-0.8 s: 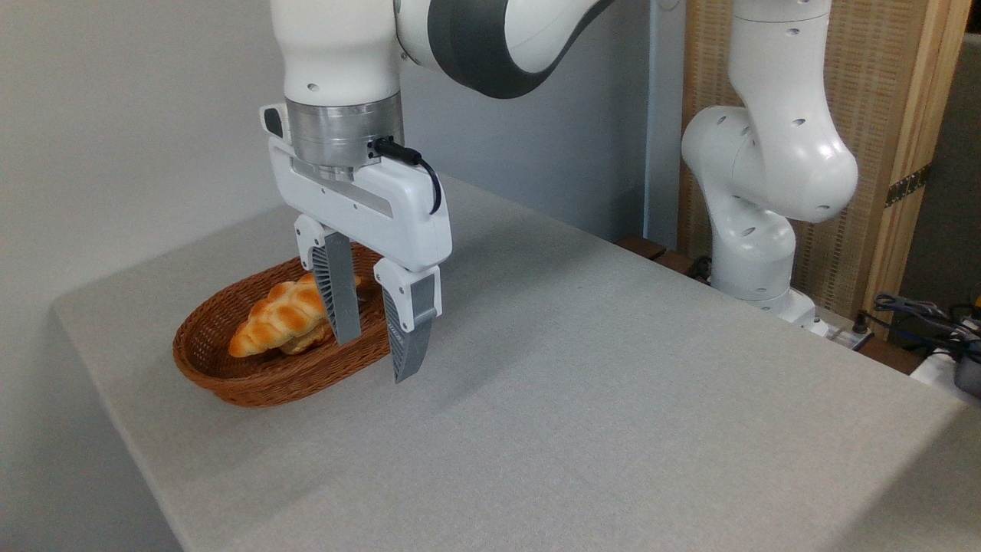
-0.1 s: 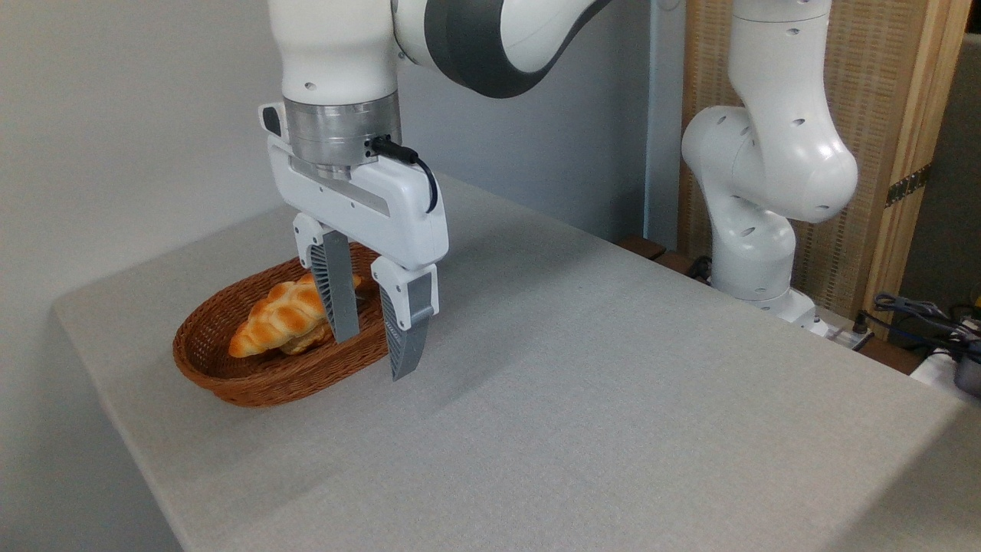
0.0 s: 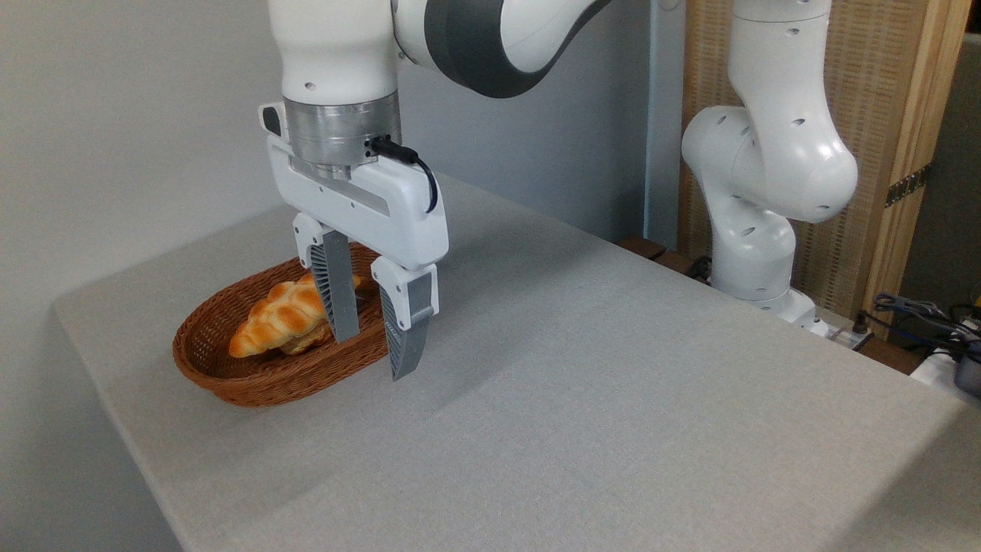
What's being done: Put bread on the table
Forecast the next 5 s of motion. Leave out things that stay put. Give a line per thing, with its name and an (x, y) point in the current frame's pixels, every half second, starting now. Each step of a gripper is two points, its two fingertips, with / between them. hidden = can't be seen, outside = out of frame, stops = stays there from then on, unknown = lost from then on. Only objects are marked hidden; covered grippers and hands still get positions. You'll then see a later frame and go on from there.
braided bread loaf: (291, 314) (291, 314) (291, 314) (291, 314) (291, 314) (292, 316) (293, 320) (282, 308) (333, 288) (381, 338) (421, 378)
robot gripper: (346, 337)/(403, 376) (342, 331)/(395, 366) (300, 290)/(351, 330) (289, 278)/(332, 318) (277, 278)/(315, 317) (276, 295)/(311, 333) (280, 310)/(308, 339) (273, 299)/(294, 319) (322, 276)/(353, 297) (364, 326)/(401, 349) (397, 364)/(444, 393)

